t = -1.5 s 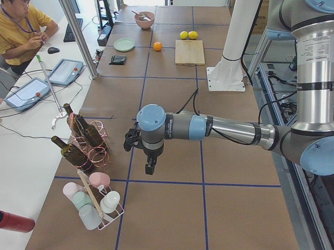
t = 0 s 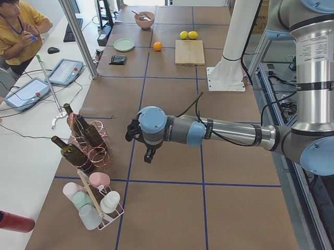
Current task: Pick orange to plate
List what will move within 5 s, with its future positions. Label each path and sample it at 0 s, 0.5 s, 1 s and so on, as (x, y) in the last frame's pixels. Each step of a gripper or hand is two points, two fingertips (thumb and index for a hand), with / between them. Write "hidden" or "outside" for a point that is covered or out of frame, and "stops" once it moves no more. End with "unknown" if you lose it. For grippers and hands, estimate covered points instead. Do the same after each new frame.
light blue plate: (150, 120) (150, 120) (150, 120) (150, 119) (151, 117) (152, 108) (154, 81) (156, 73) (157, 74) (159, 75) (160, 76)
hand on the left: (31, 35)/(35, 40) (37, 33)/(41, 37) (42, 31)/(48, 35) stops
hand on the right: (27, 28)/(23, 24) (32, 34)/(28, 32) (36, 39)/(33, 40) (39, 42)/(35, 45) stops
robot's left gripper: (150, 158)/(157, 140) (152, 143)/(155, 128) (152, 136)/(153, 123) (151, 133)/(152, 122) (152, 131)/(153, 123) (151, 119)/(151, 118) (151, 88)/(150, 87) (161, 80)/(161, 79) (162, 83)/(162, 82) (162, 83)/(162, 75) (162, 83)/(161, 74)
robot's right gripper: (171, 4)/(171, 1) (171, 5)/(170, 2) (171, 7)/(170, 4) (171, 7)/(170, 4) (171, 8)/(170, 5) (171, 8)/(170, 5) (171, 8)/(170, 5) (171, 8)/(170, 5) (171, 9)/(170, 6) (168, 15)/(166, 12) (161, 31)/(161, 27)

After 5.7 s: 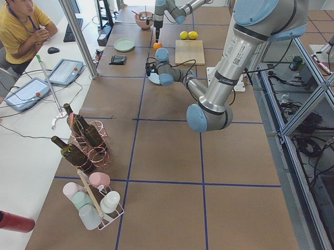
orange: (158, 46) (158, 46) (158, 46) (157, 47) (156, 48) (157, 56) (158, 65) (159, 72) hidden hidden hidden
hand on the right: (38, 42)/(35, 44) (38, 42)/(35, 44) (38, 42)/(35, 45) (38, 42)/(34, 45) (37, 42)/(34, 45) (36, 43)/(33, 46) (35, 44)/(31, 47) (34, 44)/(30, 48) stops
robot's left gripper: (161, 83)/(160, 74) (162, 83)/(161, 74) (162, 83)/(161, 74) (162, 83)/(161, 73) (162, 81)/(161, 71) (165, 78)/(164, 67) (165, 79)/(164, 68) (165, 80)/(164, 68) (165, 80)/(164, 68) (163, 83)/(163, 71) (157, 104)/(161, 92)
robot's right gripper: (157, 42)/(157, 37) (157, 46)/(157, 41) (158, 48)/(158, 43) (158, 50)/(158, 45) (157, 52)/(157, 47) (158, 67)/(159, 64) (159, 74)/(161, 70) (159, 75)/(161, 71) (159, 75)/(161, 70) (157, 59)/(160, 55) (151, 22)/(154, 20)

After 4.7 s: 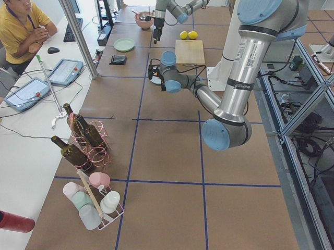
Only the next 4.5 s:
robot's left gripper: (163, 89)/(163, 76) (153, 116)/(158, 104) (139, 150)/(149, 137) (146, 163)/(154, 146) (150, 168)/(157, 150) (146, 166)/(154, 149) (144, 170)/(153, 153) (144, 174)/(153, 157) stops
robot's right gripper: (155, 45)/(159, 42) (151, 15)/(153, 12) (155, 4)/(154, 0) outside outside outside (160, 0)/outside outside stops

